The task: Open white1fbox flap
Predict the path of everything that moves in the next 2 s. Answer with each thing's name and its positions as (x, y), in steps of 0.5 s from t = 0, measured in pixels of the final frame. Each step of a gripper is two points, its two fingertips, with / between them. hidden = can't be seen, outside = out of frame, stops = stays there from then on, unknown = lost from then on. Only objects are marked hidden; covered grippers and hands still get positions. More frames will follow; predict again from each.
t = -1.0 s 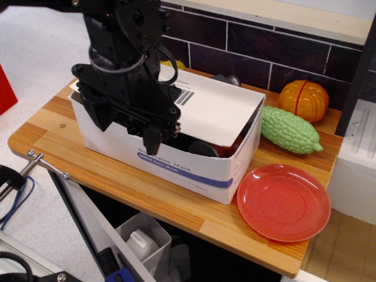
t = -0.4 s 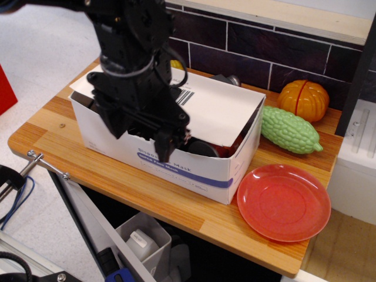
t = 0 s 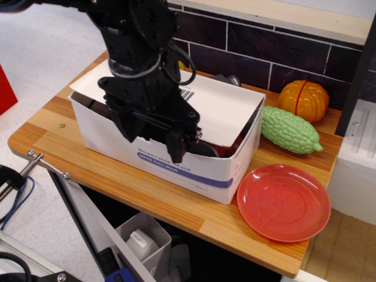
white cardboard box flap: (172, 96) (172, 96) (172, 90) (177, 69) (185, 48)
black robot gripper: (130, 142)/(177, 163) (136, 145)/(181, 163) (130, 133)/(176, 152) (132, 93)/(180, 115) (142, 51)/(188, 78)

